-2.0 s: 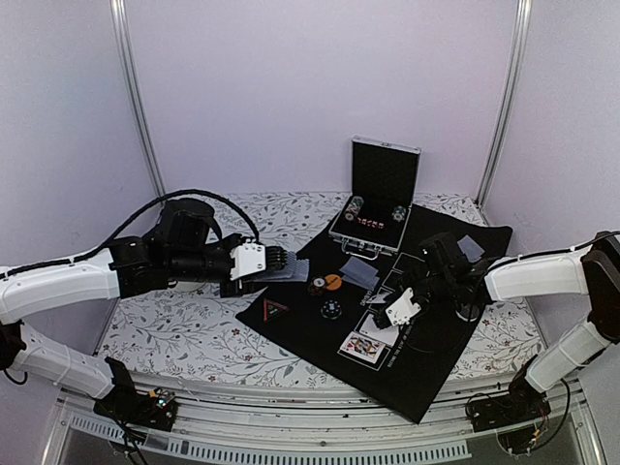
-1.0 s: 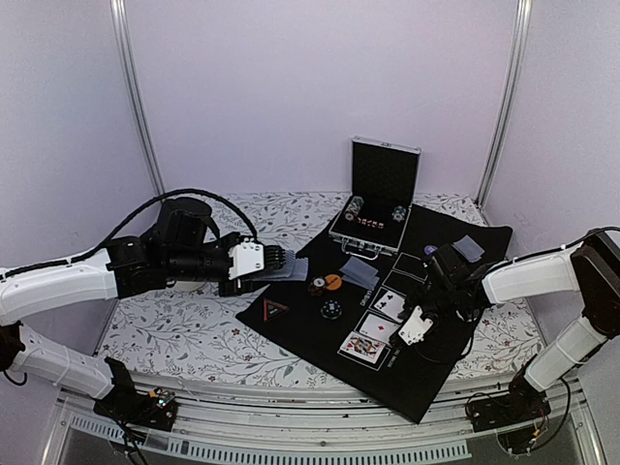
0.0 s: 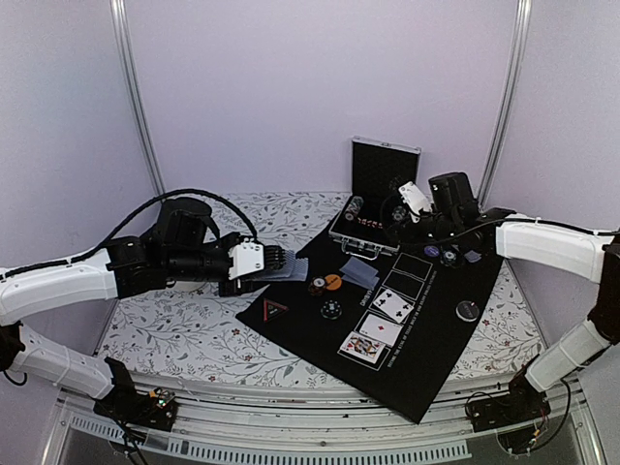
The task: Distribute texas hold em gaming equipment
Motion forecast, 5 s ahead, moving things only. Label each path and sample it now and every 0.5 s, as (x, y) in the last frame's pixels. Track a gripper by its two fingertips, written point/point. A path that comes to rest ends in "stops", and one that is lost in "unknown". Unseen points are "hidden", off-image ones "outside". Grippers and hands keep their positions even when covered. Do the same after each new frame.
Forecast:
blue-backed card deck: (281, 269) (281, 269) (281, 269) (281, 269) (280, 269) (273, 267) (256, 258) (243, 250) (238, 248) stops
blue-backed playing card: (287, 268) (287, 268) (287, 268) (287, 268) (286, 268) (280, 266) (264, 258) (252, 248) (248, 246) stops
robot's left gripper: (276, 255)/(277, 280) (276, 255)/(277, 280) (276, 255)/(277, 280) (276, 255)/(277, 280) (276, 255)/(277, 280) (269, 253)/(270, 279) (252, 247)/(254, 275) (241, 240)/(242, 268) (236, 240)/(238, 268) stops
robot's right gripper: (390, 232)/(405, 222) (400, 280)/(411, 279) (397, 283)/(405, 282) (390, 286)/(393, 285) (383, 275)/(389, 273) (310, 253)/(325, 247) (262, 287)/(281, 274) (257, 316)/(277, 297) (262, 323)/(279, 304) (265, 321)/(280, 305) (266, 313)/(281, 297)

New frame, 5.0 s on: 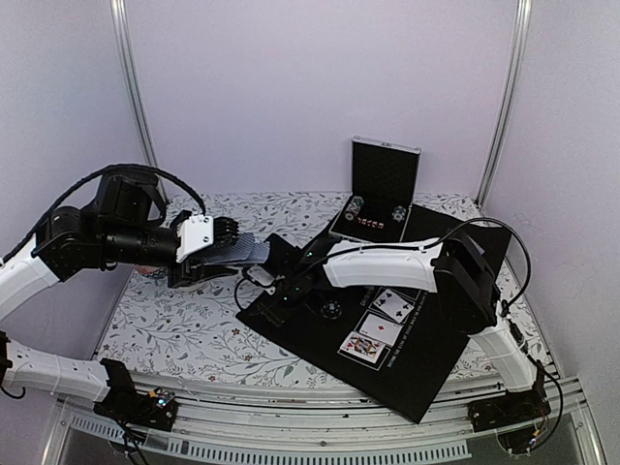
blue-backed card deck: (237, 252) (242, 254) (248, 255) (254, 257) (264, 260) (273, 264) (284, 264) stops
blue-backed playing card: (247, 251) (251, 253) (257, 254) (262, 256) (271, 260) (279, 264) (292, 263) stops
robot's left gripper: (235, 243)/(236, 271) (236, 244)/(237, 272) (243, 244)/(245, 271) (248, 243)/(249, 271) (256, 245)/(256, 272) (267, 246)/(266, 274) (278, 244)/(278, 271) stops
robot's right gripper: (267, 316)/(282, 300) (276, 262)/(294, 251) (419, 242)/(440, 242) (454, 273)/(474, 275) (450, 264)/(481, 266) (397, 174)/(421, 174) (302, 221)/(312, 222) (284, 238)/(299, 236) (290, 243)/(304, 239) (291, 233)/(298, 232) (291, 240)/(299, 239)

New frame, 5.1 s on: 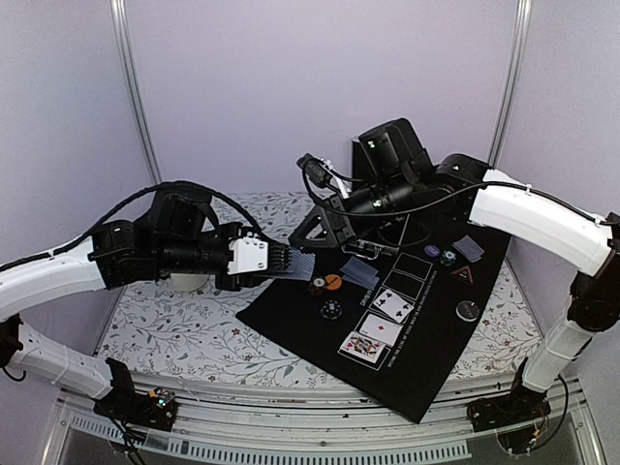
blue-backed playing card: (294, 265) (294, 265) (294, 263) (299, 255) (312, 224) (366, 209) (396, 236) (401, 273) (401, 278) stops
robot's right gripper: (290, 243)/(297, 242) (291, 250)/(294, 250) (294, 248)/(295, 248) (307, 234)/(308, 234) (329, 216)/(329, 216) (391, 173)/(391, 174) (420, 254)/(420, 254) (417, 266)/(417, 266) (417, 273)/(418, 274) (418, 275)/(419, 276) (420, 262)/(436, 269)

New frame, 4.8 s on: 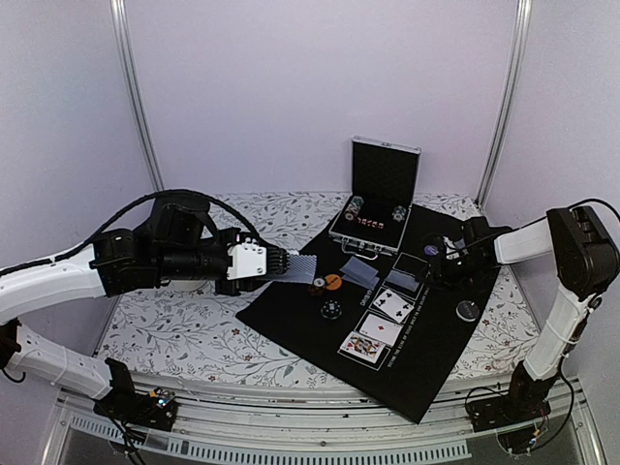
blue-backed card deck: (288, 269) (289, 270) (289, 270) (289, 271) (286, 273) (281, 275) (278, 279) (286, 294) (297, 314) (281, 294) (275, 270)
blue-backed playing card: (294, 268) (295, 269) (295, 269) (297, 269) (333, 262) (378, 254) (415, 249) (413, 256) stops
robot's left gripper: (277, 250)/(277, 276) (277, 250)/(277, 276) (278, 251)/(278, 276) (278, 251)/(278, 276) (278, 252)/(278, 277) (278, 253)/(278, 278) (280, 265)/(279, 289) (287, 282)/(285, 305) (296, 303)/(293, 323) (277, 286)/(278, 305) (262, 265)/(268, 283)
robot's right gripper: (418, 277)/(427, 282) (377, 204)/(390, 205) (315, 242)/(325, 242) (312, 258)/(317, 258) (314, 258)/(314, 258) (413, 183)/(413, 183) (428, 243)/(429, 244) (427, 247)/(433, 249) (428, 226)/(440, 227) (420, 212)/(432, 212) (421, 207)/(433, 207)

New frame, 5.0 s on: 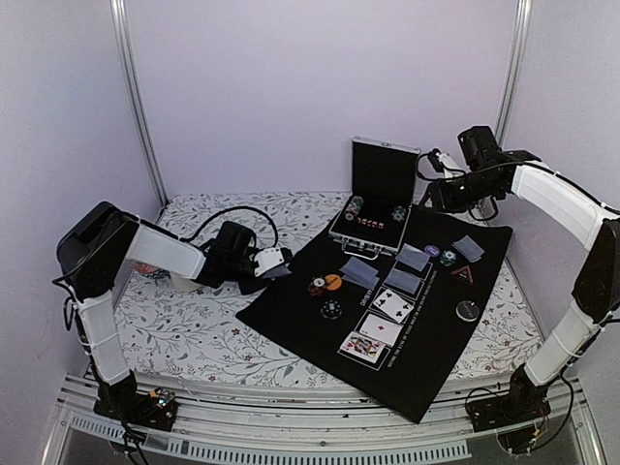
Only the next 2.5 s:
blue-backed card deck: (274, 268) (269, 260) (264, 254) (261, 258) stops
robot's left gripper: (262, 263)/(269, 281) (255, 255)/(264, 273) (250, 253)/(263, 276) (245, 231)/(263, 258) (155, 194)/(192, 201) (135, 244)/(170, 242)
robot's right gripper: (420, 207)/(433, 207) (422, 194)/(436, 193) (426, 187)/(440, 187) (445, 173)/(473, 173) (470, 236)/(500, 233) (467, 250)/(497, 245)

